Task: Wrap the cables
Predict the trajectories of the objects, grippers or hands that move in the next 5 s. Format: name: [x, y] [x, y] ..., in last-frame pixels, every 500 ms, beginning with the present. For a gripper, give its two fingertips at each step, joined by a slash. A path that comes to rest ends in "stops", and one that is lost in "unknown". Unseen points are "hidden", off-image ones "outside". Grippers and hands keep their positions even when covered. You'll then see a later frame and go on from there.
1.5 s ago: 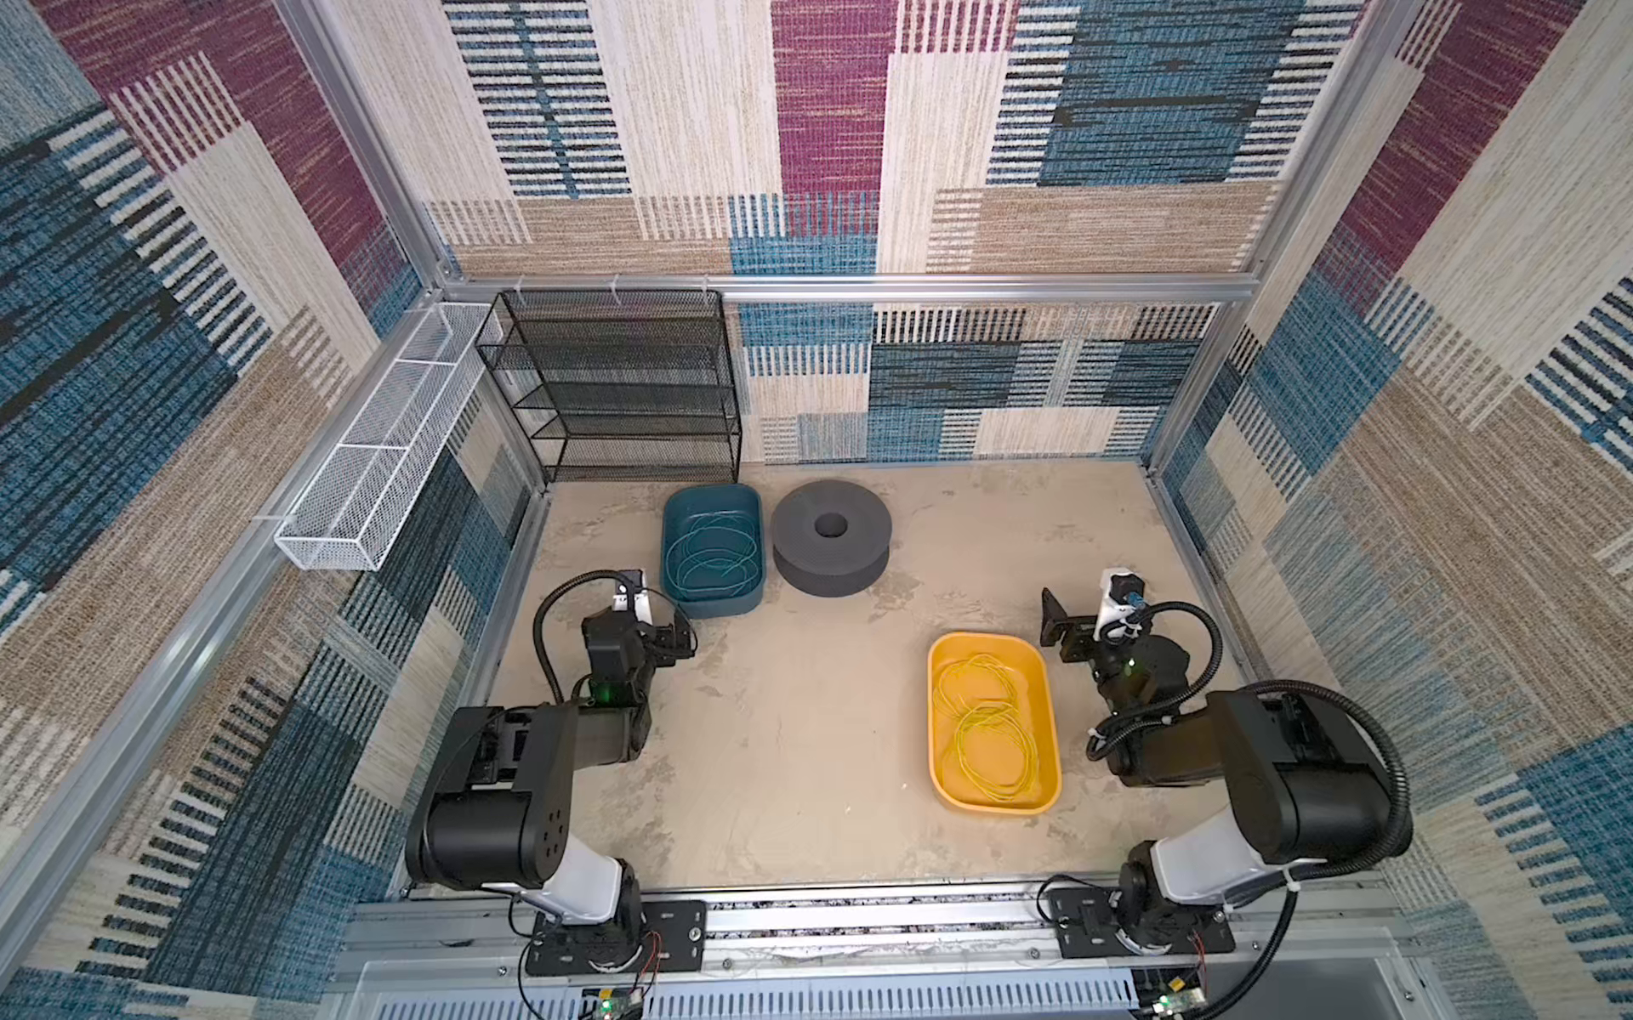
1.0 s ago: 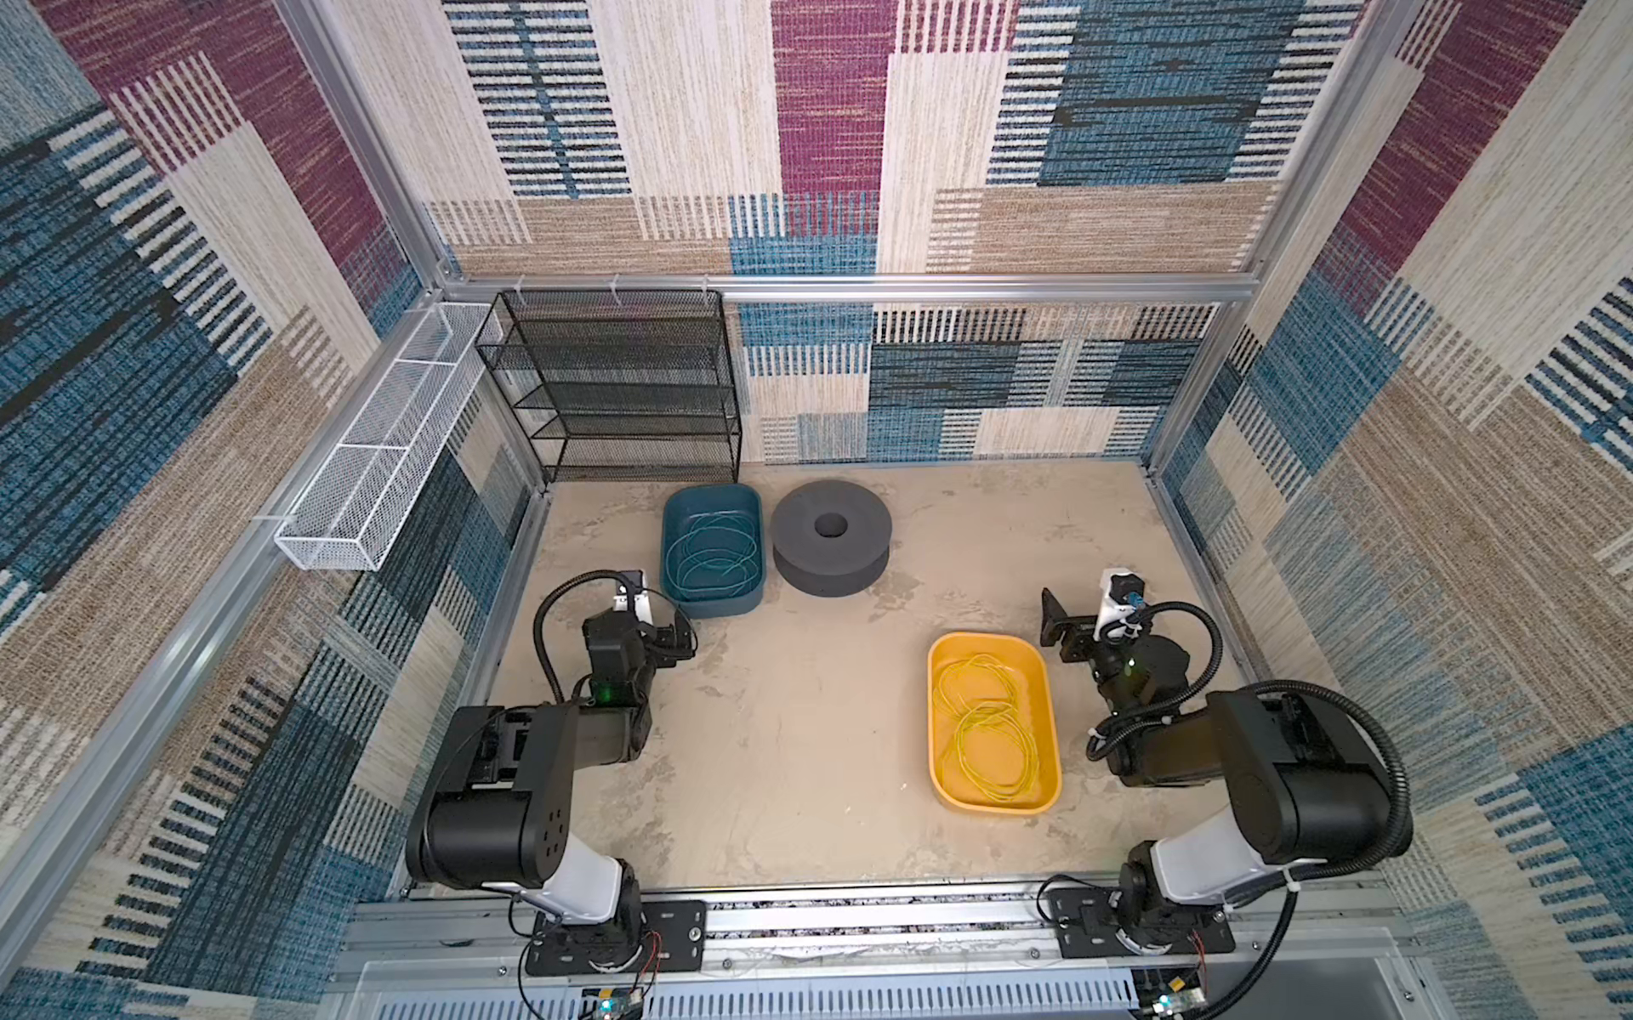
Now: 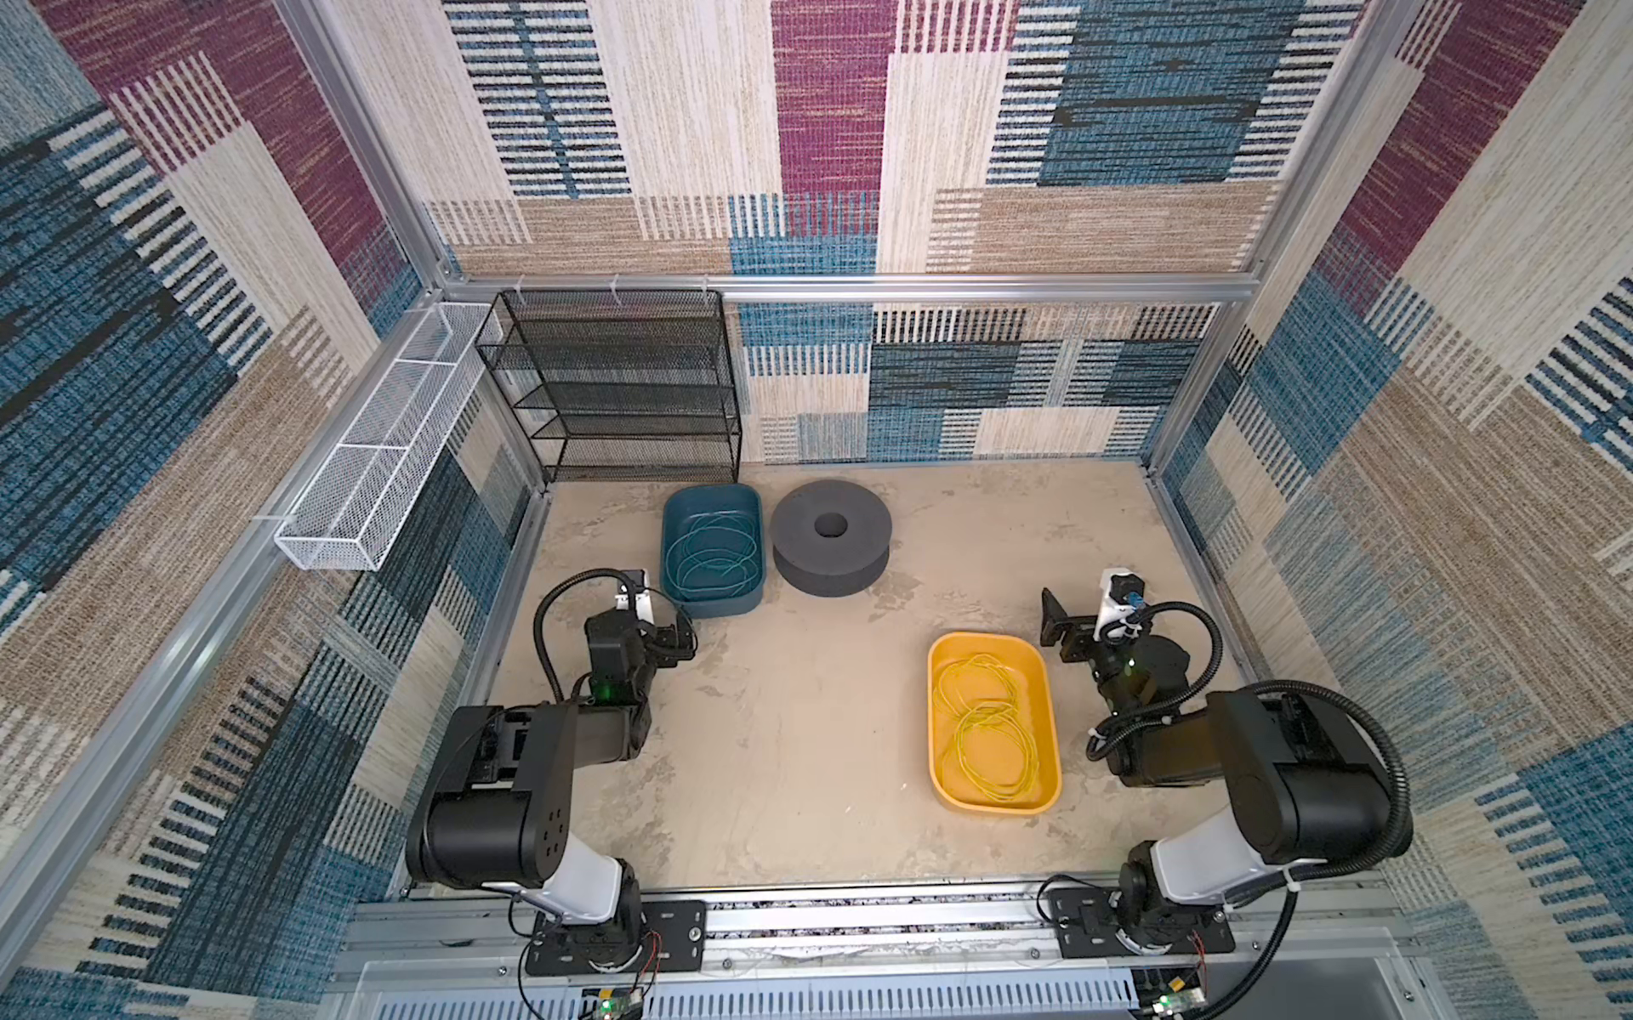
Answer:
yellow plastic bin: [993, 722] [993, 722] [993, 722] [993, 722] [993, 722] [989, 717] [979, 706] [977, 673] [976, 608] [975, 543] [975, 540]
yellow cable: [987, 732] [987, 732] [987, 732] [987, 732] [987, 732] [984, 727] [976, 716] [974, 680] [973, 616] [972, 551] [972, 548]
robot's left gripper: [617, 612]/[679, 610] [617, 611]/[679, 609] [587, 548]/[658, 540] [595, 611]/[650, 582] [699, 666]/[721, 649] [711, 669]/[730, 652] [712, 670]/[732, 653] [712, 671]/[732, 654] [714, 651]/[734, 635] stops
robot's right gripper: [1047, 591]/[1110, 587] [1047, 591]/[1110, 587] [1053, 499]/[1125, 500] [1070, 562]/[1113, 583] [1049, 646]/[1076, 659] [1037, 669]/[1061, 679] [1037, 667]/[1045, 670] [1035, 637]/[1040, 638] [1015, 544]/[1020, 544] [1010, 497]/[1014, 497] [1002, 477]/[1021, 477]

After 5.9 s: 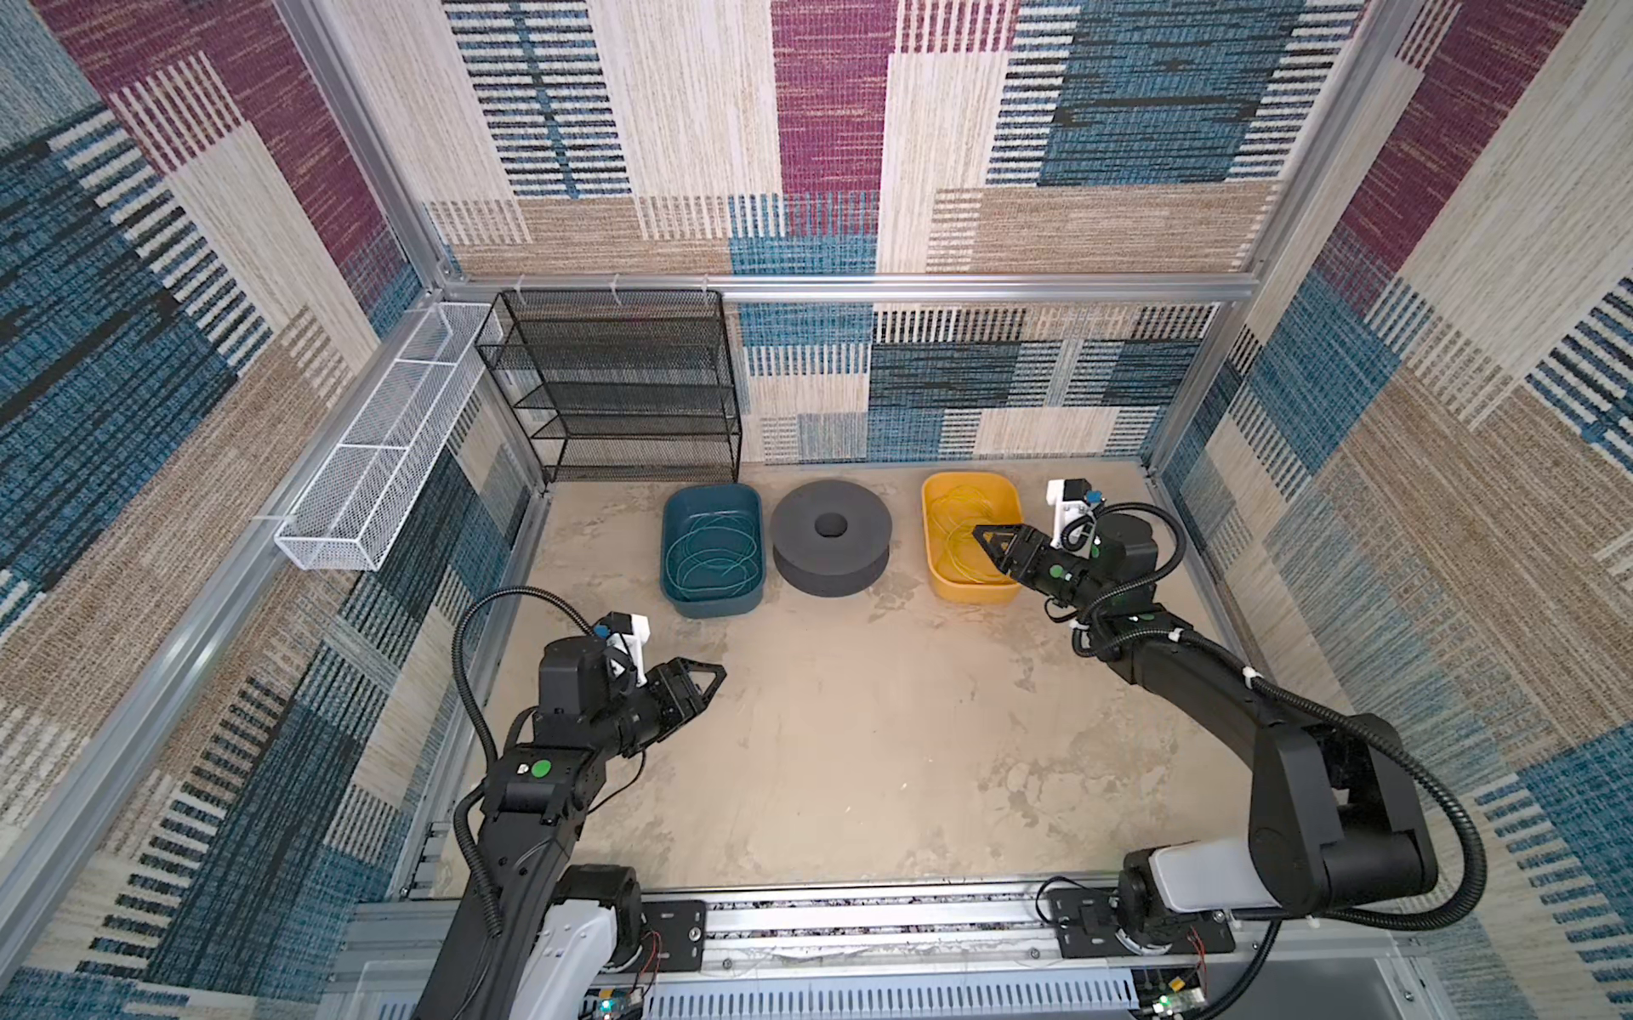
dark grey spool: [832, 535] [832, 535] [832, 535] [832, 535] [831, 535] [829, 534] [831, 528] [842, 530] [861, 579] [871, 667] [875, 706]
robot's left gripper: [699, 690]/[723, 672] [698, 699]/[719, 680] [670, 701]/[687, 684] [664, 702]/[681, 682] [660, 694]/[678, 673] [656, 684]/[674, 662] [654, 682]/[673, 660] [650, 671]/[670, 650] [659, 669]/[678, 647] [685, 656]/[699, 637] [715, 644]/[730, 628]
robot's right gripper: [976, 530]/[992, 539] [909, 568]/[921, 580] [884, 563]/[897, 581] [862, 547]/[875, 567] [856, 546]/[864, 562] [853, 539]/[854, 542] [854, 521]/[855, 523] [869, 525]/[869, 526] [900, 586]/[900, 587] [913, 681]/[913, 682] [916, 715]/[917, 717]

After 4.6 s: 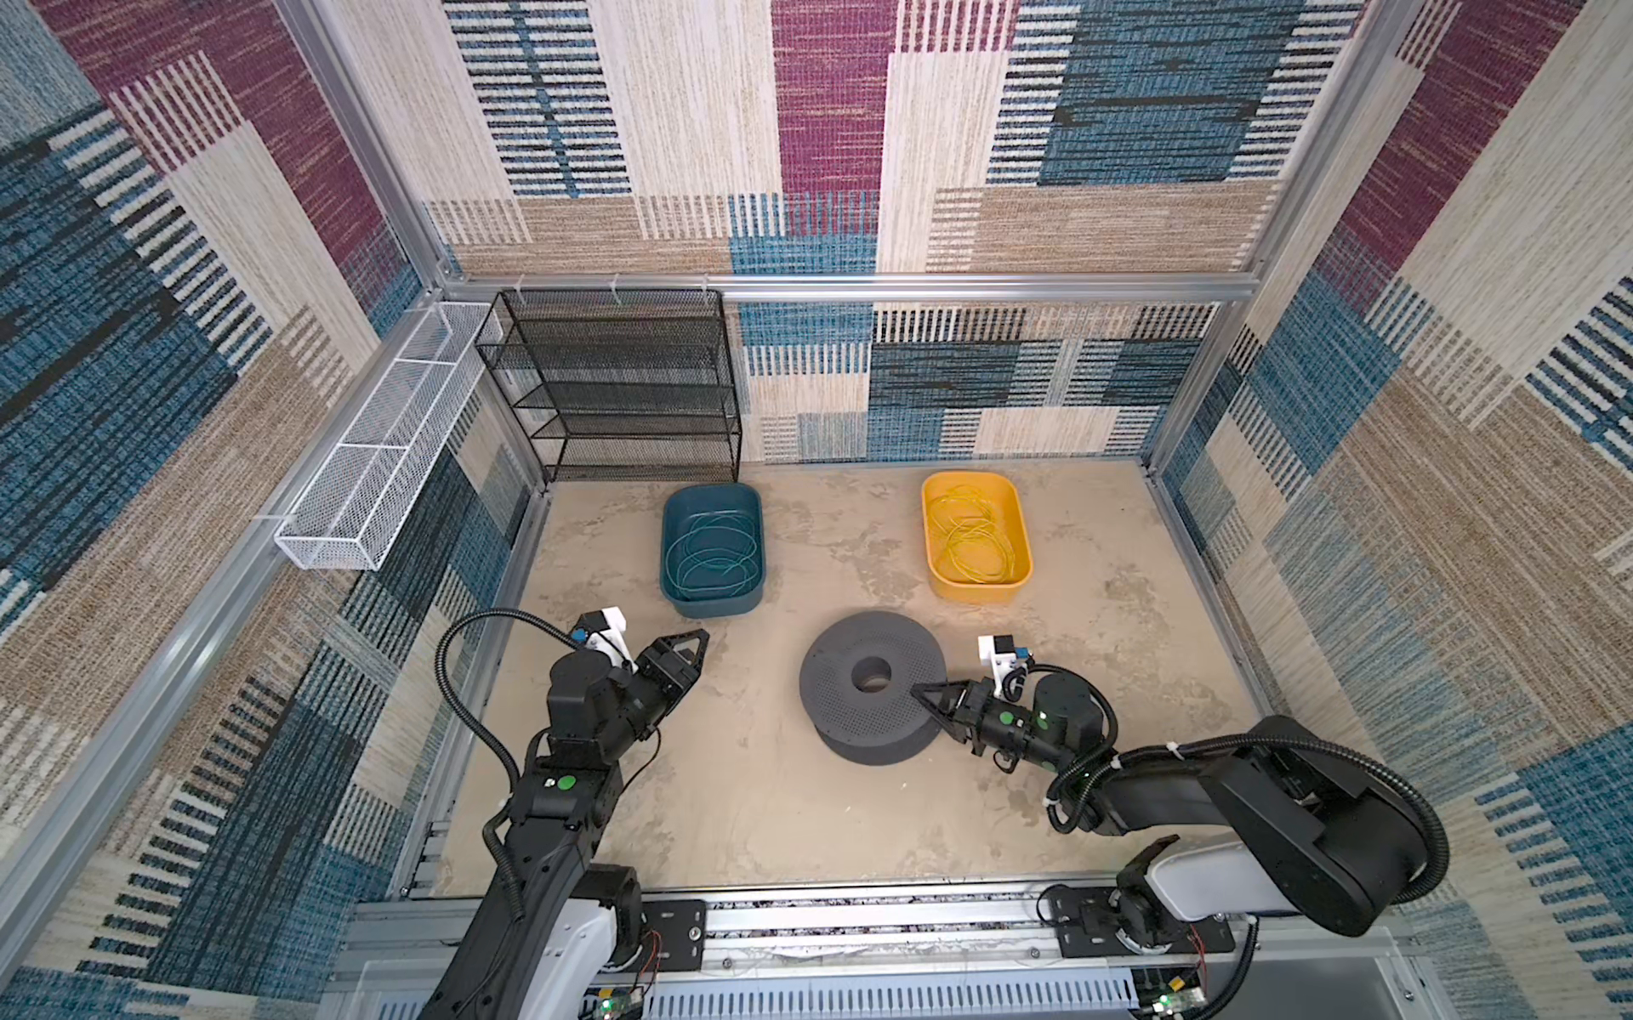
robot's left gripper: [692, 653]/[706, 634] [719, 643]/[735, 626] [729, 631]/[745, 616] [728, 592]/[744, 575] [731, 547]/[747, 527] [783, 571]/[792, 555] stops
robot's right gripper: [914, 692]/[914, 693] [919, 716]/[921, 722] [933, 718]/[950, 740] [964, 669]/[995, 687] [993, 535]/[1003, 538] [969, 518]/[976, 519] [948, 544]/[957, 545] [952, 544]/[953, 544] [956, 505]/[957, 505] [959, 516]/[960, 517] [964, 487]/[965, 487]

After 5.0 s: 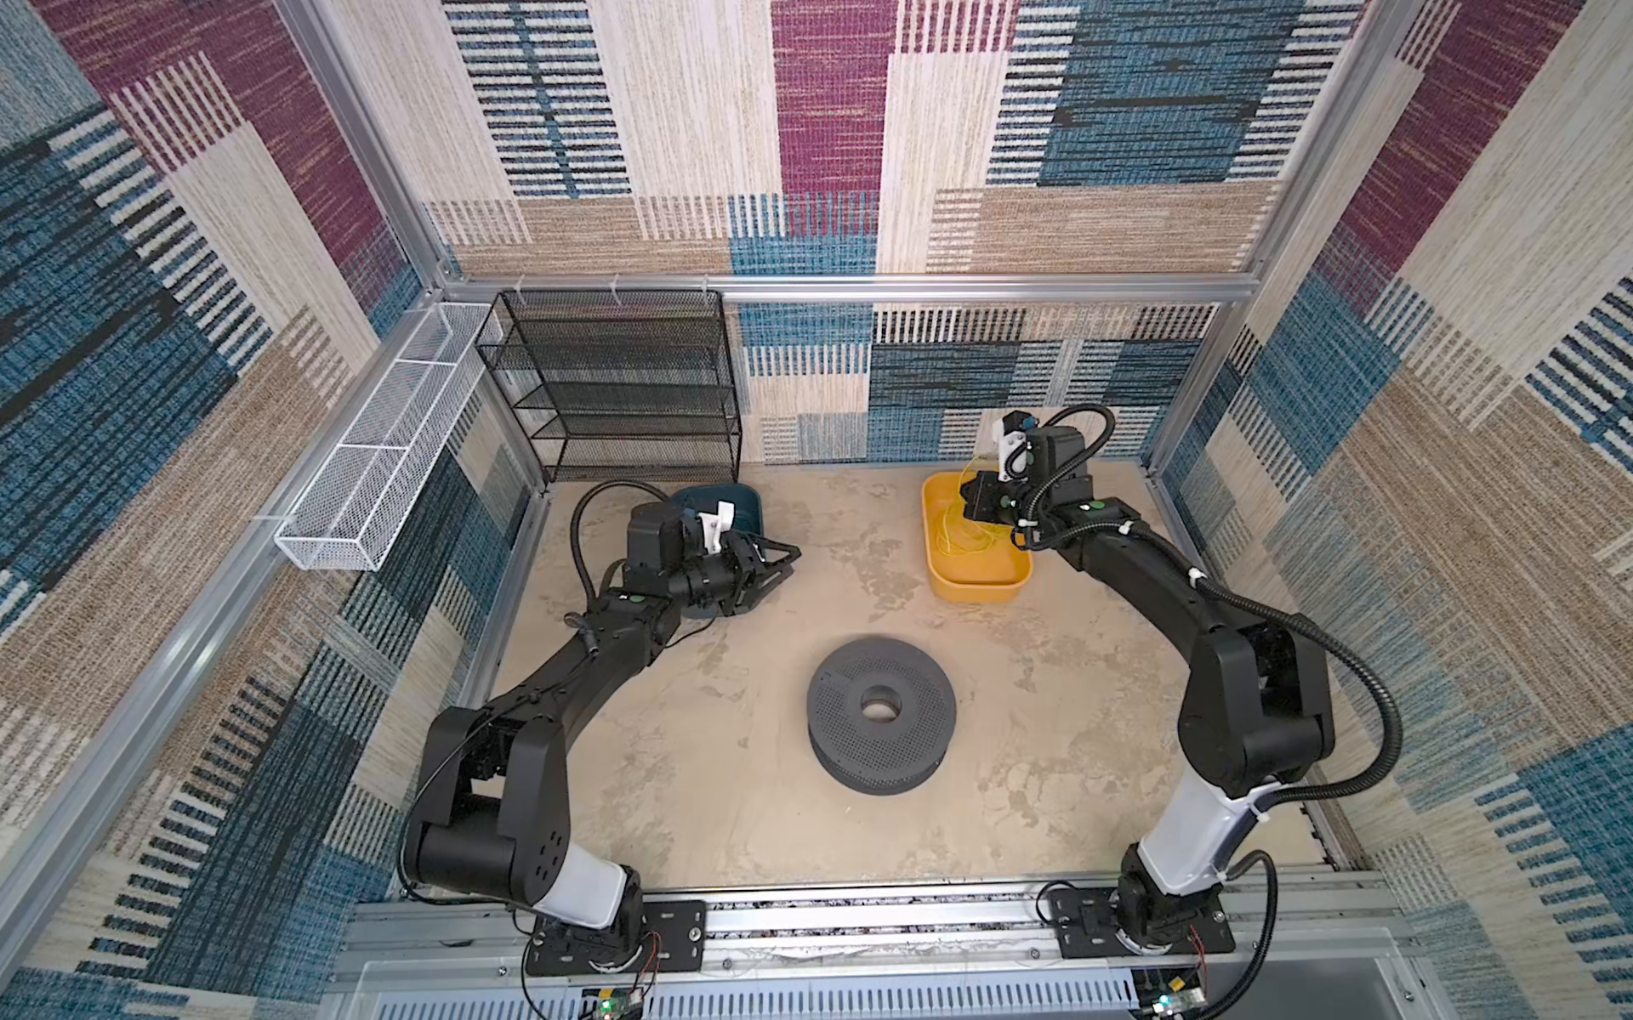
yellow cable: [967, 523] [901, 513] [864, 527] [856, 536] [865, 541] [875, 546] [855, 541] stops
robot's right gripper: [964, 487]/[965, 487] [886, 511]/[887, 511] [846, 539]/[846, 538] [833, 548]/[834, 548] [844, 548]/[845, 547] [892, 532]/[893, 532] [879, 541]/[889, 542] [863, 535]/[880, 532] [850, 528]/[868, 522] [851, 523]/[866, 519] [835, 539]/[843, 537]

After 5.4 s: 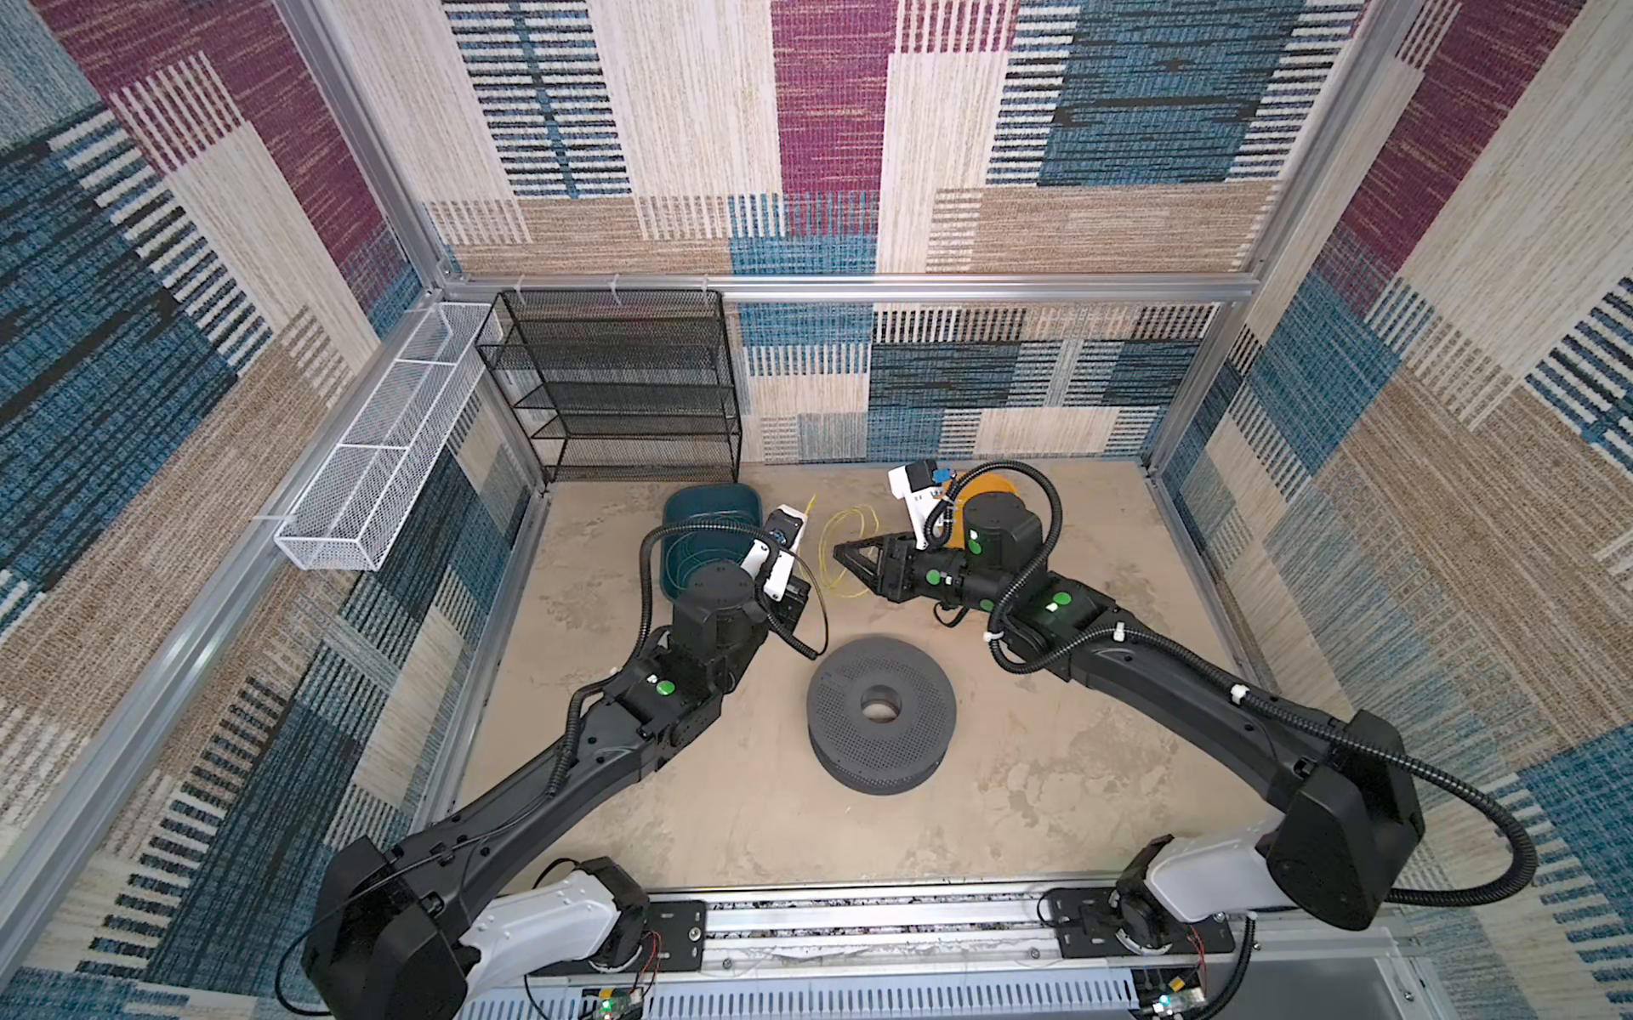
yellow cable: [847, 543] [845, 541] [879, 504] [967, 452] [1014, 409] [1018, 416] [1026, 431] [967, 482] [920, 524] [908, 537] [904, 540]
robot's left gripper: [789, 545]/[790, 546] [787, 543]/[788, 543] [788, 546]/[789, 546] [825, 573]/[826, 574] [820, 632]/[821, 632] [819, 641]/[820, 642] [762, 619]/[792, 634] [808, 550]/[836, 572] [947, 529]/[967, 552] [947, 539]/[960, 553] [948, 555]/[948, 556]
robot's right gripper: [835, 551]/[847, 549] [835, 554]/[850, 552] [874, 515]/[875, 515] [1009, 436]/[1010, 436] [1072, 389]/[1073, 390] [1072, 401]/[1073, 402] [1084, 409]/[1085, 410] [1002, 463]/[1003, 464] [956, 510]/[957, 510] [949, 521]/[950, 521] [946, 524]/[947, 525]

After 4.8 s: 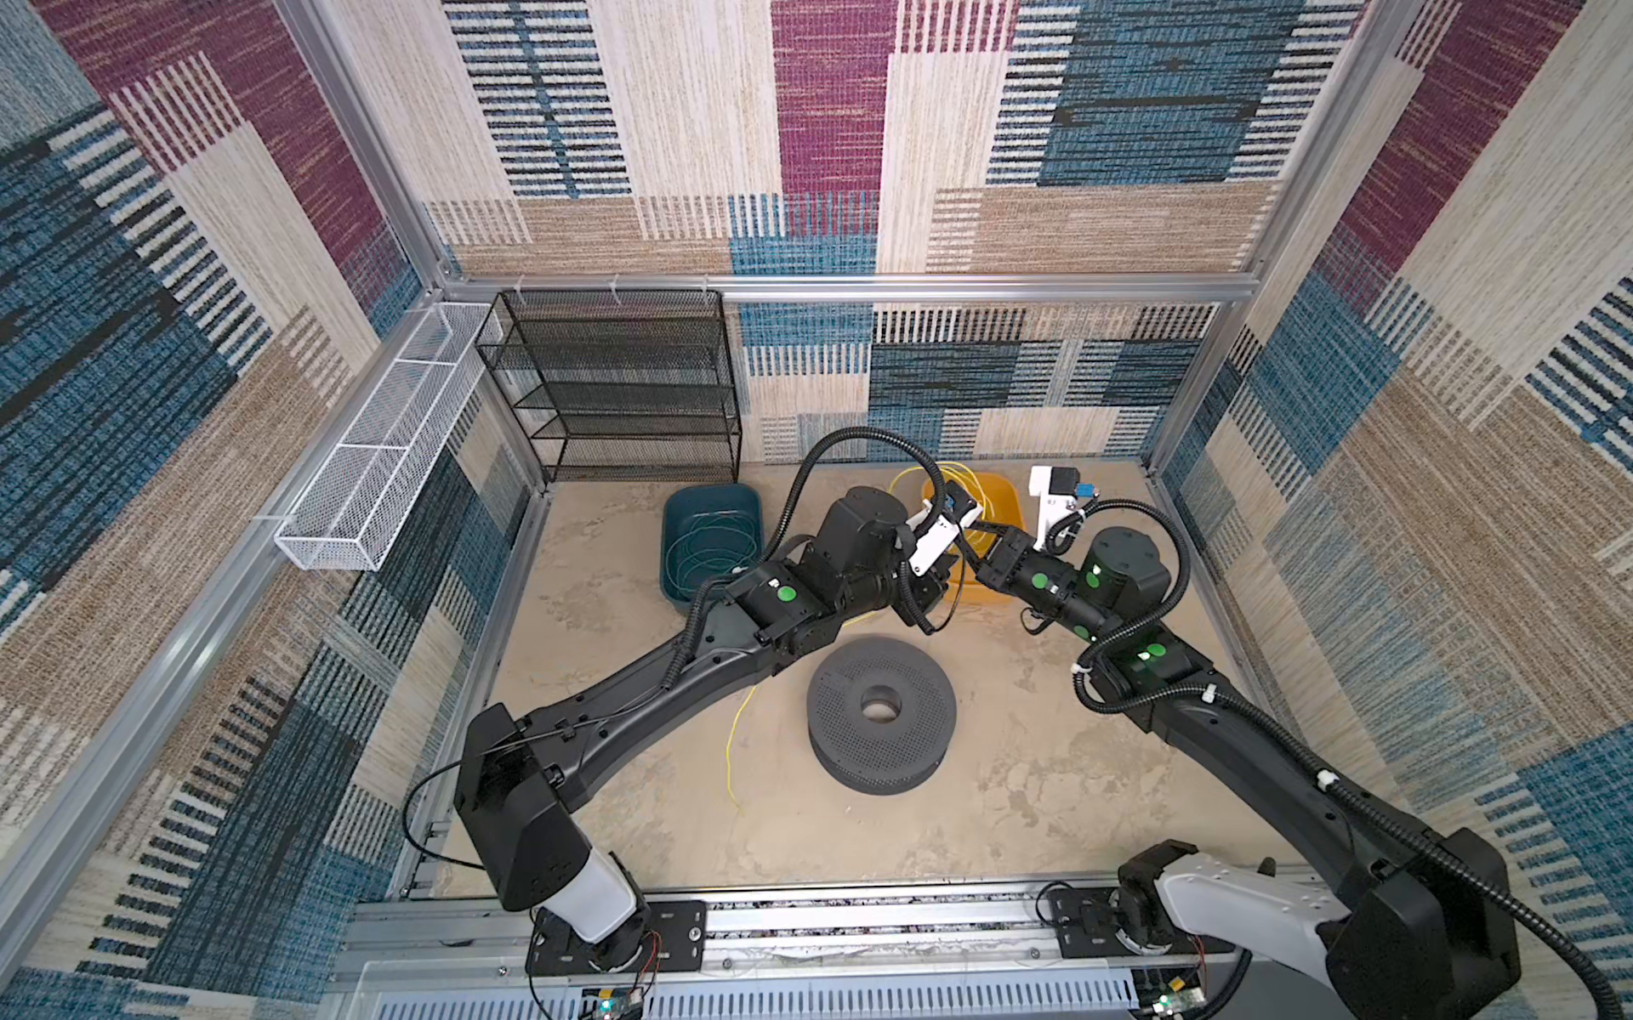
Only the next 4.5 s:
yellow cable: [906, 541] [901, 538] [900, 544] [899, 550] [899, 554] [901, 564] [899, 562] [915, 551] [942, 538] [971, 528]
robot's left gripper: [944, 548]/[954, 559] [946, 556]/[946, 557] [945, 555]/[946, 556] [936, 560]/[936, 561] [930, 562]/[930, 562] [930, 565]/[930, 566] [930, 564]/[930, 564] [925, 566]/[926, 566] [899, 597]/[899, 598] [852, 637]/[852, 638]
robot's right gripper: [948, 523]/[949, 523] [944, 524]/[945, 525] [940, 526]/[941, 527] [944, 517]/[953, 521] [976, 484]/[991, 488] [953, 506]/[965, 510] [961, 507]/[966, 508] [982, 495]/[982, 496] [1075, 446]/[1077, 446] [1129, 422]/[1130, 423]

